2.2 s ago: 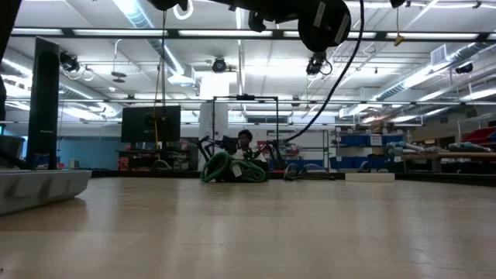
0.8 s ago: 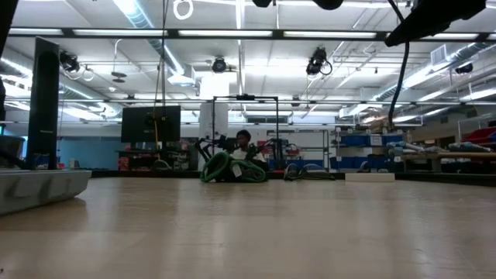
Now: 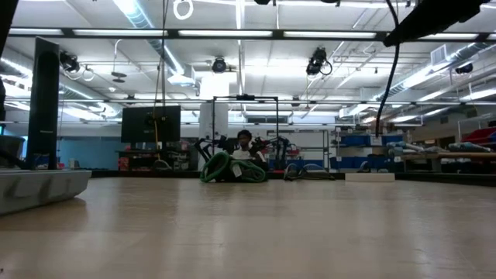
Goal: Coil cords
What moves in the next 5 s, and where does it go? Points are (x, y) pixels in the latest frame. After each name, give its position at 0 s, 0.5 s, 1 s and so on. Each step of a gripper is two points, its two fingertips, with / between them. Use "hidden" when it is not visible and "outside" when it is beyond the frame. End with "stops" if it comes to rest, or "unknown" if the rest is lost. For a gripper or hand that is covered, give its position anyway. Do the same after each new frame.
black cord: (395, 60) (383, 57) (378, 74) (377, 78) (391, 81) (416, 78) (436, 72) (449, 76) (480, 67) (428, 68) (407, 59)
black spool with tape labels: (329, 1) hidden hidden hidden hidden (332, 13) (341, 18) (353, 12) hidden hidden hidden
robot's right gripper: (386, 43)/(385, 43) (372, 46)/(372, 46) (367, 69)/(367, 69) (366, 58)/(366, 59) (369, 73)/(370, 79) (413, 64)/(410, 72) (431, 50)/(425, 59) outside outside outside outside

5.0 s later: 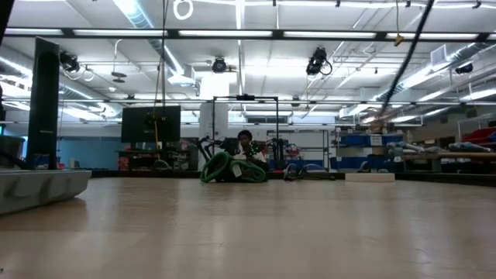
black cord: (408, 59) (405, 64) (426, 62) (423, 65) (453, 68) (443, 75) (417, 77) (399, 75) (388, 73) (377, 73) (371, 74)
black spool with tape labels: hidden hidden hidden hidden hidden (339, 2) (327, 2) (317, 2) (311, 2) (306, 2) (304, 3)

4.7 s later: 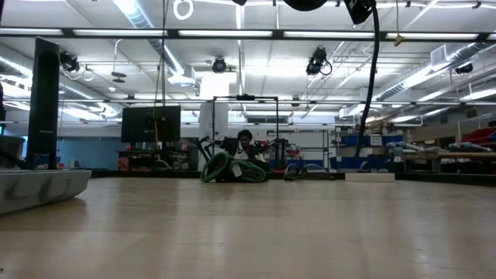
black cord: (373, 73) (370, 74) (387, 69) (398, 59) (399, 50) (374, 46) (347, 47) (332, 53) (313, 54) (320, 56) (308, 47)
black spool with tape labels: (305, 2) (304, 5) (310, 2) (313, 1) hidden hidden hidden hidden (322, 1) stops
robot's right gripper: outside outside/(335, 7) outside/(369, 3) outside/(381, 0) outside/(392, 5) (382, 9)/(382, 9) outside (337, 34)/(337, 34) (310, 24)/(310, 24) (315, 47)/(316, 48) (309, 13)/(309, 13)

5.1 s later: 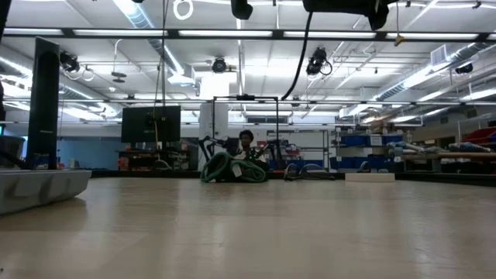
black cord: (305, 45) (309, 50) (299, 45) (289, 40) (308, 31) (342, 40) (368, 87) (384, 82) (383, 74) (378, 64) (372, 54)
black spool with tape labels: (320, 2) (319, 2) (320, 6) (321, 10) (320, 25) (322, 22) (326, 18) (328, 9) hidden hidden hidden
robot's left gripper: outside outside outside (315, 0)/(315, 0) (317, 3)/(317, 3) (320, 5)/(320, 5) (319, 4)/(319, 4) outside outside outside outside
robot's right gripper: (306, 7)/(306, 7) (308, 14)/(308, 14) (298, 2)/(298, 2) outside (291, 8)/(291, 9) outside/(295, 3) outside outside (421, 32)/(420, 39) (392, 9)/(392, 20) (366, 10)/(369, 19)

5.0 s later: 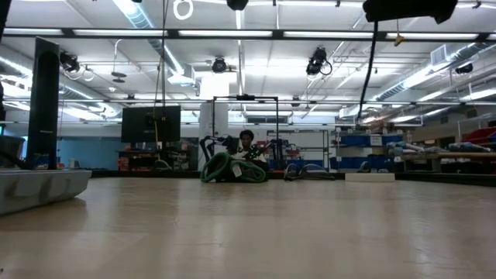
black cord: (372, 54) (370, 53) (347, 55) (322, 50) (310, 49) (304, 53) (296, 56) (291, 51) (300, 49) (319, 53) (339, 58)
black spool with tape labels: hidden hidden hidden hidden hidden hidden (308, 1) (309, 3) (310, 16) (307, 31) (301, 44)
robot's left gripper: outside outside outside outside outside outside outside outside outside (311, 28)/(311, 28) (311, 27)/(311, 27)
robot's right gripper: (366, 10)/(369, 19) (363, 11)/(364, 15) (351, 23)/(351, 23) (307, 21)/(307, 21) (315, 8)/(315, 8) (293, 42)/(293, 42) (292, 24)/(292, 24) (284, 3)/(284, 4) outside (305, 14)/(305, 14) (320, 27)/(320, 27)

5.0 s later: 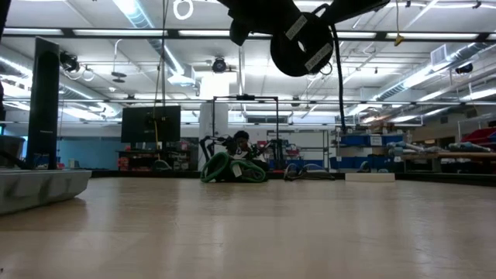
black cord: (339, 58) (346, 54) (346, 25) (349, 3) (371, 9) (393, 14) (408, 16) (390, 18) (351, 43) (343, 7) (337, 20)
black spool with tape labels: (301, 44) (299, 33) (306, 18) (312, 7) (311, 7) (309, 8) (299, 9) (258, 16) (249, 27) (261, 5) (258, 10)
robot's left gripper: (311, 27)/(311, 27) (313, 8)/(313, 8) outside outside outside outside outside (260, 6)/(260, 6) (251, 14)/(251, 14) outside outside
robot's right gripper: (320, 27)/(320, 27) (328, 31)/(327, 32) (330, 37)/(330, 38) (363, 44)/(360, 45) (423, 51)/(420, 52) outside outside outside outside/(397, 5) (360, 19)/(361, 17) (355, 12)/(355, 8)

